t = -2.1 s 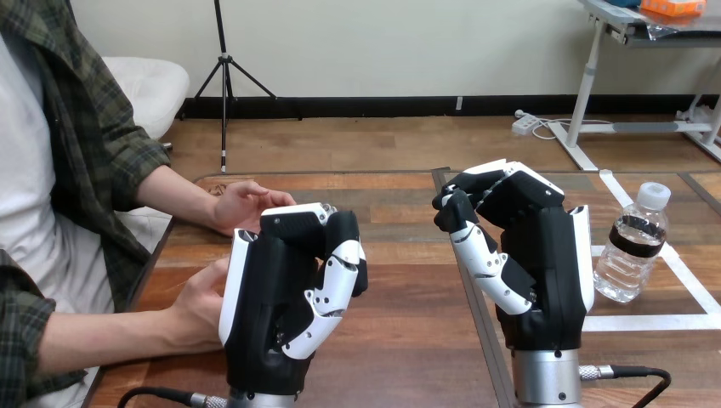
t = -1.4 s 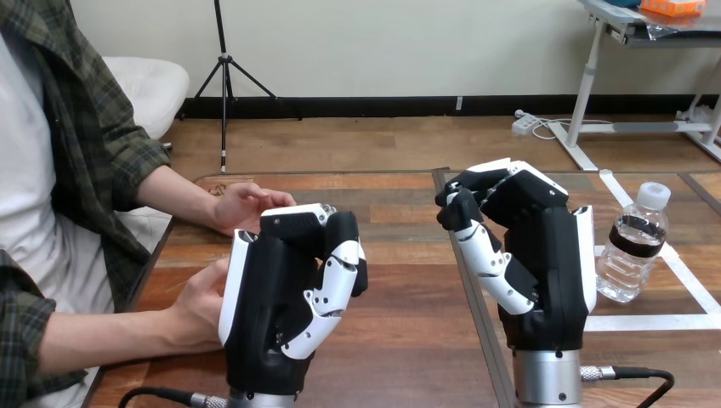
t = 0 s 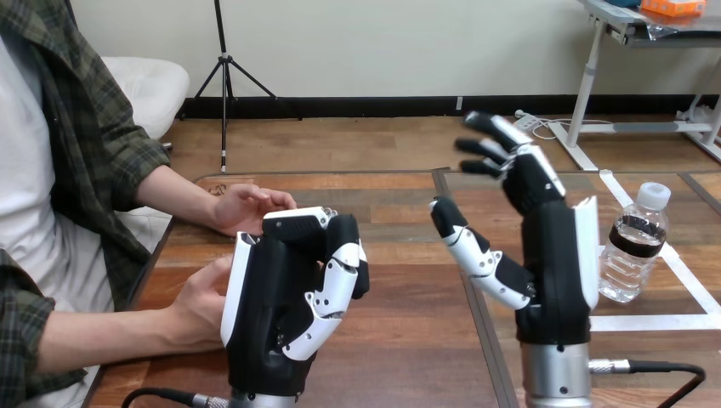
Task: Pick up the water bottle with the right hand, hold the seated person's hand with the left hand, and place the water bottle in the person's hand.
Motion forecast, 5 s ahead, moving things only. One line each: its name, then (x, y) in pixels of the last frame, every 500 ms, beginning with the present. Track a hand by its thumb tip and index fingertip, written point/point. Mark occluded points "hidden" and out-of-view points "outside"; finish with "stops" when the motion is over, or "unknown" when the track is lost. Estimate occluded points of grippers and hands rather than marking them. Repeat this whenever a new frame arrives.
right robot hand: (438, 201)/(467, 117) (452, 193)/(508, 91) (465, 185)/(532, 80) (482, 180)/(560, 73) (502, 176)/(596, 72) (530, 166)/(649, 64) (544, 163)/(675, 66) (556, 161)/(697, 67) (560, 159)/(709, 65) (564, 153)/(716, 60) (569, 144)/(696, 53)

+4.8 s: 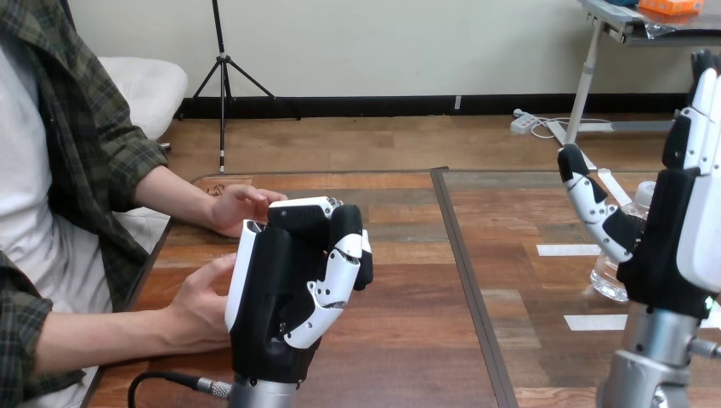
right robot hand: (568, 147)/(714, 54) (571, 141)/(669, 51) (569, 148)/(631, 69) (566, 159)/(614, 78) (570, 176)/(615, 93) (575, 194)/(615, 108) (577, 201)/(615, 117) (579, 208)/(615, 126) (581, 217)/(617, 138) (582, 232)/(615, 156) (580, 245)/(612, 170)

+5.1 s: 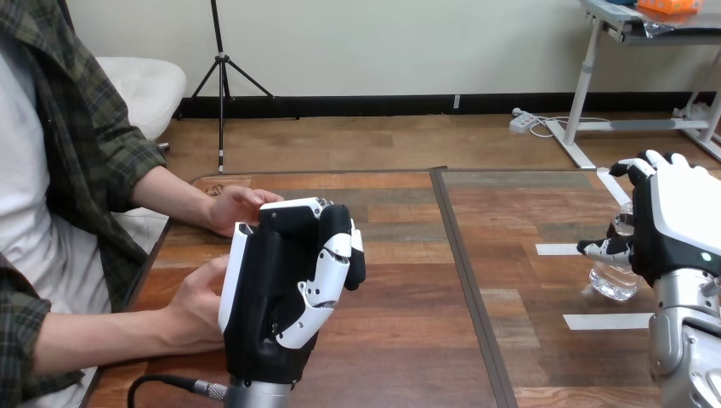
clear water bottle with black band: (632, 243) (632, 243) (632, 243) (632, 243) (632, 243) (627, 244) (620, 245) (615, 247) (614, 249) (609, 256) (605, 261)
right robot hand: (579, 247)/(612, 171) (575, 239)/(606, 166) (576, 239)/(607, 167) (578, 247)/(610, 175) (581, 255)/(611, 185) (580, 245)/(609, 184) (577, 236)/(604, 184) (575, 238)/(600, 190) (575, 237)/(602, 194) (569, 240)/(594, 207) (561, 241)/(584, 209)

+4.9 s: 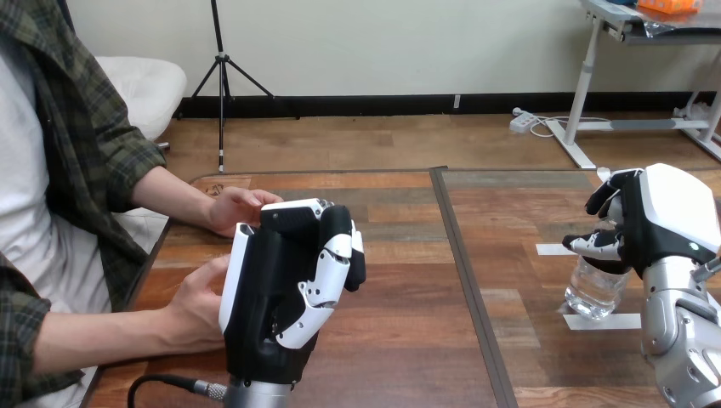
clear water bottle with black band: (606, 260) (600, 261) (595, 263) (588, 262) (584, 261) (584, 261) (584, 261) (584, 261) (585, 263) (570, 263) (559, 262)
right robot hand: (564, 241)/(588, 211) (546, 239)/(569, 202) (528, 234)/(550, 190) (520, 240)/(541, 188) (514, 241)/(537, 179) (514, 242)/(539, 174) (515, 243)/(541, 171) (513, 233)/(552, 159) (524, 206)/(588, 140) (537, 204)/(618, 150) (538, 219)/(620, 171)

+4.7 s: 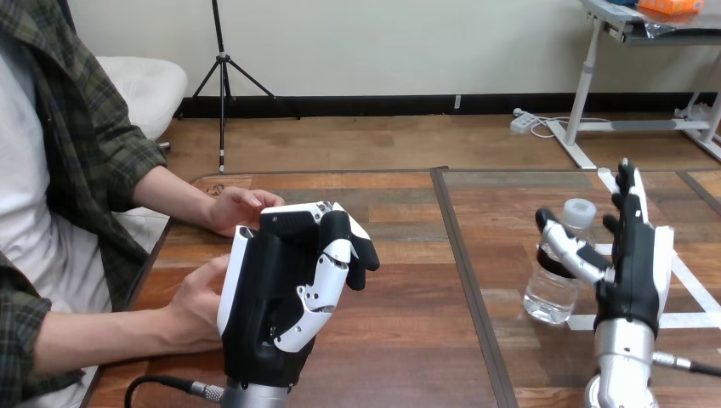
right robot hand: (541, 212)/(625, 162) (536, 224)/(617, 177) (532, 237)/(608, 192) (530, 246)/(597, 202) (528, 252)/(591, 210) (521, 250)/(585, 209) (513, 248)/(578, 209) (507, 246)/(571, 209) (510, 244)/(565, 214) (512, 242)/(559, 218) (512, 239)/(553, 220)

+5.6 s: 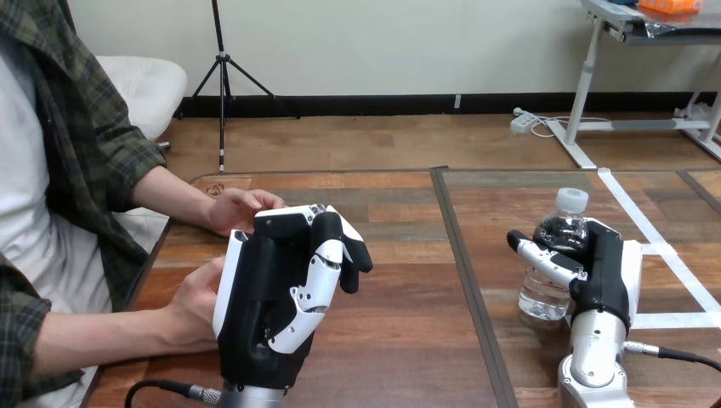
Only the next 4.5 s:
clear water bottle with black band: (557, 254) (557, 252) (555, 249) (554, 235) (554, 216) (550, 206) (543, 202) (532, 207) (520, 212) (511, 216)
left robot hand: (328, 214)/(313, 272) (328, 214)/(313, 272) (328, 214)/(314, 272) (329, 214)/(314, 272) (334, 216)/(318, 273) (343, 219)/(320, 279) (350, 222)/(321, 286) (335, 227)/(306, 291) (320, 232)/(291, 296) (308, 237)/(279, 300)
right robot hand: (511, 236)/(546, 222) (511, 233)/(545, 221) (509, 230)/(542, 216) (507, 217)/(538, 201) (505, 197)/(537, 178) (499, 187)/(532, 165) (490, 185)/(523, 159) (478, 193)/(509, 166) (466, 202)/(495, 173) (456, 208)/(484, 179)
human hand on the left: (231, 258)/(270, 282) (231, 258)/(270, 282) (231, 258)/(270, 282) (231, 259)/(270, 282) (233, 260)/(270, 282) (236, 260)/(271, 283) (239, 258)/(273, 284) (237, 260)/(272, 290) (236, 261)/(272, 296) (234, 263)/(272, 301)

